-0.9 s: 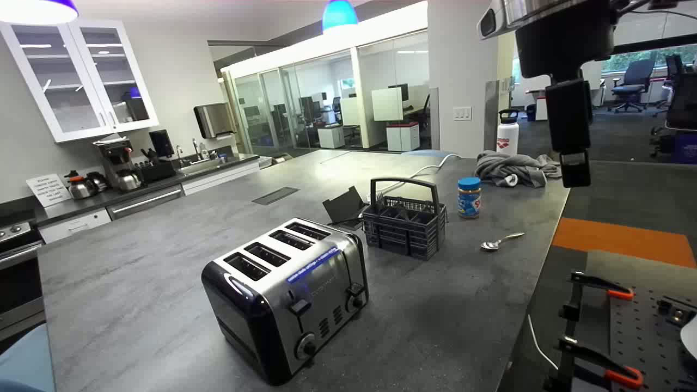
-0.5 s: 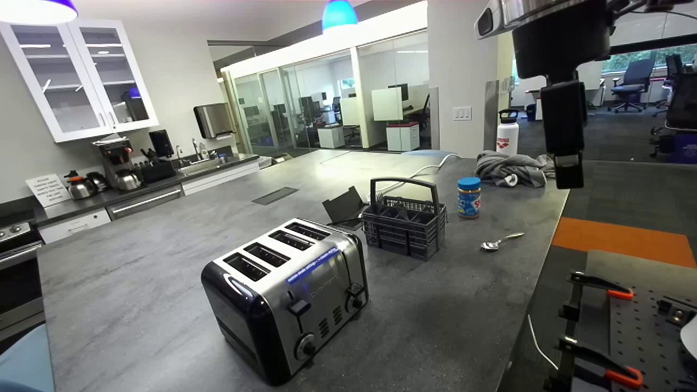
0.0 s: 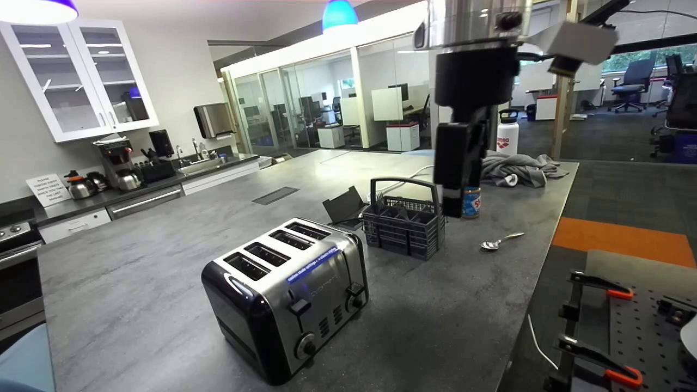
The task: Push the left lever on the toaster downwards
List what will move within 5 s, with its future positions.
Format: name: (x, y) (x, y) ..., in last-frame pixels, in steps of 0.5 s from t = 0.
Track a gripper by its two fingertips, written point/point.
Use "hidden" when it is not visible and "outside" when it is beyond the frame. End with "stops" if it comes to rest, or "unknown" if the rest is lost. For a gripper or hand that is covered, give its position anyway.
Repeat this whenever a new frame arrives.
black toaster lever: (300, 307) (300, 307) (300, 307) (300, 307) (300, 307) (300, 307) (300, 307) (300, 309) (302, 314) (303, 322) (304, 328)
gripper: (467, 186)/(450, 213) (376, 199)/(341, 223) (363, 210)/(325, 235) (345, 229)/(317, 247) (311, 271)/(308, 273) (304, 291)/(303, 291) (305, 297)/(304, 298) (303, 300)/(303, 300) (302, 303)/(302, 303) (304, 310)/(303, 311) (305, 316)/(304, 316)

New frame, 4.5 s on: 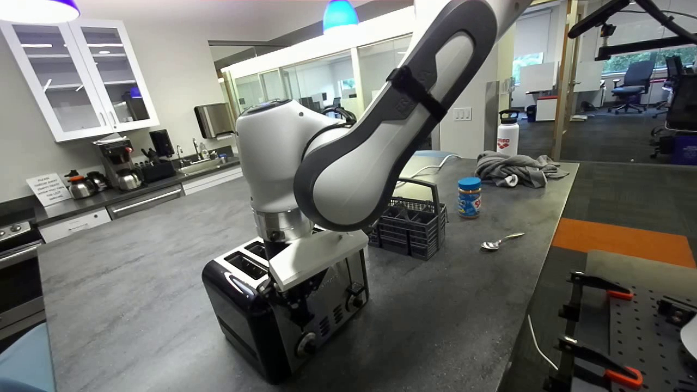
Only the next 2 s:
black toaster lever: (303, 321) (304, 327) (306, 333) stops
gripper: (304, 310)/(303, 310) (305, 315)/(304, 316) (307, 322)/(306, 322) stops

